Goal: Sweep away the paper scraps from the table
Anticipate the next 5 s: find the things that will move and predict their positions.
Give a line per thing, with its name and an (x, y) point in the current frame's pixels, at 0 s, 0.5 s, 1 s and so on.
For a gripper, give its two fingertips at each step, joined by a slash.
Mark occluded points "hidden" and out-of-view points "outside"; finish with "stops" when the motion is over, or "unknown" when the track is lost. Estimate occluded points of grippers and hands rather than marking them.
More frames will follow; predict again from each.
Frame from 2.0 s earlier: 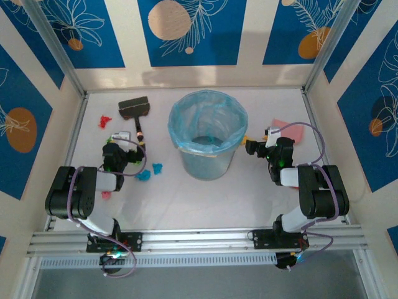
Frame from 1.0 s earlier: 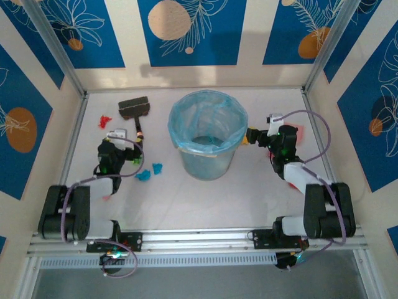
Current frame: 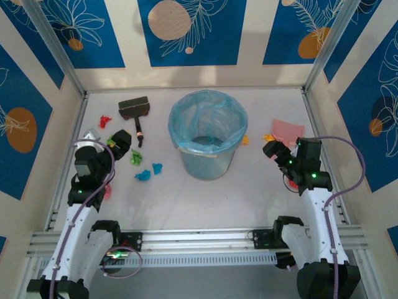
brown hand brush: (135, 115) (135, 115) (135, 115) (135, 115) (135, 115) (135, 115) (136, 113) (138, 110) (132, 77) (165, 77) (196, 84)
robot's left gripper: (113, 144)/(126, 132) (120, 152)/(138, 141) (119, 160)/(140, 149) (134, 133)/(149, 128) (134, 130)/(149, 126) (135, 133)/(148, 130) (140, 133)/(145, 133) (141, 130)/(145, 129) (137, 107)/(141, 105) (164, 107)/(168, 106) (191, 123)/(194, 123)
robot's right gripper: (268, 148)/(283, 163) (266, 147)/(280, 164) (268, 147)/(281, 165) (264, 141)/(278, 157) (255, 141)/(271, 154) (252, 142)/(268, 154) (252, 142)/(269, 155) (252, 140)/(269, 152) (240, 110)/(256, 120) (197, 91)/(212, 96) (205, 91)/(217, 95)

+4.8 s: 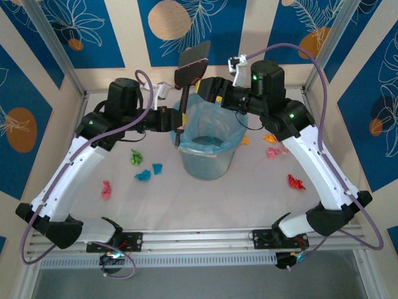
brown hand brush: (190, 81) (203, 88) (216, 95) (223, 97) (236, 103) (238, 105) (236, 108) (236, 108) (232, 98) (227, 89) (198, 74)
robot's left gripper: (183, 119)/(187, 119) (197, 126)/(200, 126) (203, 132)/(206, 133) (201, 125)/(210, 128) (199, 120)/(210, 126) (207, 117)/(217, 119) (208, 116)/(216, 117) (209, 118)/(216, 118) (210, 117)/(215, 118) (199, 103)/(204, 104) (165, 79)/(172, 80)
robot's right gripper: (197, 87)/(210, 91) (213, 89)/(222, 94) (215, 92)/(221, 96) (229, 93)/(231, 96) (244, 100)/(244, 105) (246, 106)/(245, 111) (244, 108)/(244, 113) (244, 108)/(244, 112) (244, 106)/(244, 113) (244, 94)/(247, 113) (261, 122)/(268, 137)

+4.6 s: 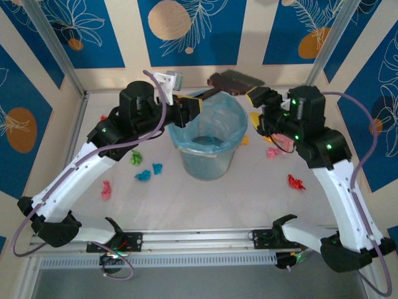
brown hand brush: (226, 87) (191, 70) (156, 53) (147, 60) (142, 64) (138, 67) (133, 69) (134, 70) (157, 75) (189, 81) (210, 104)
trash bin with blue liner: (208, 133) (208, 133) (208, 133) (207, 128) (205, 118) (199, 100) (193, 87) stops
robot's left gripper: (194, 99)/(200, 100) (156, 76)/(164, 77) (135, 80)/(143, 80) (125, 86)/(134, 86) (123, 92)/(131, 92) (119, 95)/(127, 95) (113, 97)/(121, 97) (113, 98)/(121, 97) (127, 98)/(135, 98) (161, 100)/(168, 101) (182, 113)/(188, 115)
robot's right gripper: (248, 95)/(252, 113) (254, 130)/(263, 144) (229, 139)/(238, 153) (225, 140)/(230, 149) (224, 128)/(227, 133) (222, 102)/(225, 107) (213, 87)/(217, 93) (207, 75)/(216, 89) (216, 70)/(231, 87) (292, 114)/(304, 133) (280, 150)/(291, 166)

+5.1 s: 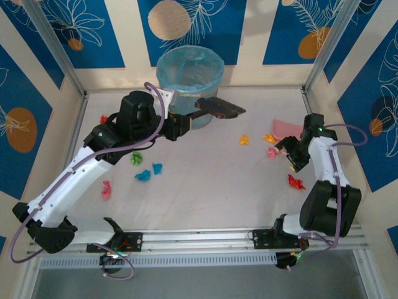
brown hand brush: (211, 110) (210, 121) (210, 121) (210, 121) (208, 113) (187, 102) (164, 121) (152, 132) (155, 133) (160, 135) (162, 137)
pink dustpan: (287, 133) (287, 133) (287, 133) (288, 132) (275, 109) (217, 148) (197, 160) (186, 166) stops
robot's left gripper: (184, 118)/(190, 120) (182, 127)/(188, 128) (182, 127)/(188, 128) (182, 126)/(188, 128) (179, 121)/(185, 123) (160, 118)/(166, 119) (137, 135)/(144, 134) (136, 145)/(143, 144) (141, 144)/(148, 142) (147, 144)/(154, 143) (149, 145)/(155, 144)
robot's right gripper: (279, 151)/(290, 165) (279, 148)/(292, 159) (280, 144)/(290, 150) (281, 146)/(285, 148) (267, 131)/(273, 132) (224, 169)/(229, 167) (203, 182)/(207, 178) (199, 180)/(206, 173) (206, 180)/(218, 171) (204, 186)/(213, 176) (197, 179)/(203, 172)

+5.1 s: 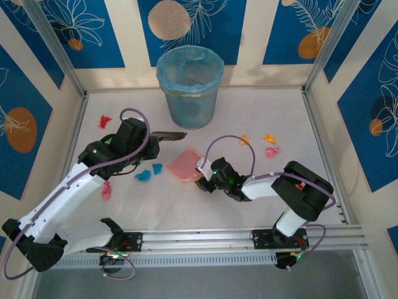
brown hand brush: (162, 138) (157, 135) (155, 142) (153, 149) (156, 152) (160, 155) (166, 156) (172, 157) (169, 142) (157, 119) (150, 112)
pink dustpan: (188, 166) (187, 166) (189, 174) (192, 182) (187, 182) (181, 179) (179, 176) (181, 174) (187, 173) (192, 165) (192, 144)
small blue paper scrap: (157, 168) (157, 168) (157, 168) (157, 168) (157, 168) (158, 169) (166, 171) (185, 170) (194, 167) (198, 159) (200, 139)
robot's left gripper: (148, 145)/(155, 144) (144, 143)/(151, 142) (141, 144)/(148, 142) (144, 150)/(151, 147) (149, 150)/(155, 147) (152, 156)/(158, 153) (159, 158)/(164, 154) (162, 159)/(167, 154) (155, 148)/(160, 144) (145, 130)/(150, 125) (123, 125)/(128, 120)
robot's right gripper: (197, 179)/(202, 172) (199, 176)/(202, 172) (204, 177)/(207, 172) (207, 190)/(210, 185) (201, 189)/(204, 185) (194, 187)/(197, 182) (192, 183)/(196, 180) (194, 184)/(198, 180) (197, 182)/(202, 179) (203, 177)/(207, 174) (210, 160)/(214, 156)

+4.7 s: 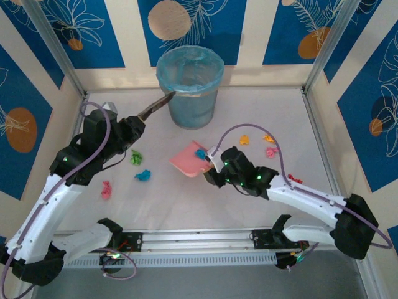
brown hand brush: (151, 110) (150, 114) (148, 119) (147, 123) (146, 126) (146, 131) (148, 132) (150, 134) (150, 134) (146, 133) (138, 126)
pink dustpan: (193, 160) (192, 133) (190, 105) (187, 81) (180, 68) (185, 65) (189, 65) (192, 65) (194, 67) (197, 60) (193, 64)
small blue paper scrap: (200, 154) (200, 129) (201, 103) (199, 80) (191, 69) hidden hidden hidden hidden hidden hidden
robot's left gripper: (137, 126)/(141, 122) (122, 127)/(127, 122) (127, 136)/(131, 130) (134, 139)/(138, 134) (131, 143)/(136, 138) (131, 147)/(136, 142) (134, 148)/(138, 143) (135, 148)/(140, 143) (135, 146)/(140, 143) (131, 144)/(137, 142) (126, 141)/(133, 138)
robot's right gripper: (206, 172)/(210, 168) (211, 147)/(216, 143) (208, 114)/(213, 111) (199, 92)/(204, 90) (191, 79)/(196, 79) (194, 73)/(198, 76) (195, 70)/(197, 75) (199, 67)/(201, 73) (200, 67)/(201, 74) (203, 59)/(203, 66) (204, 63)/(206, 68)

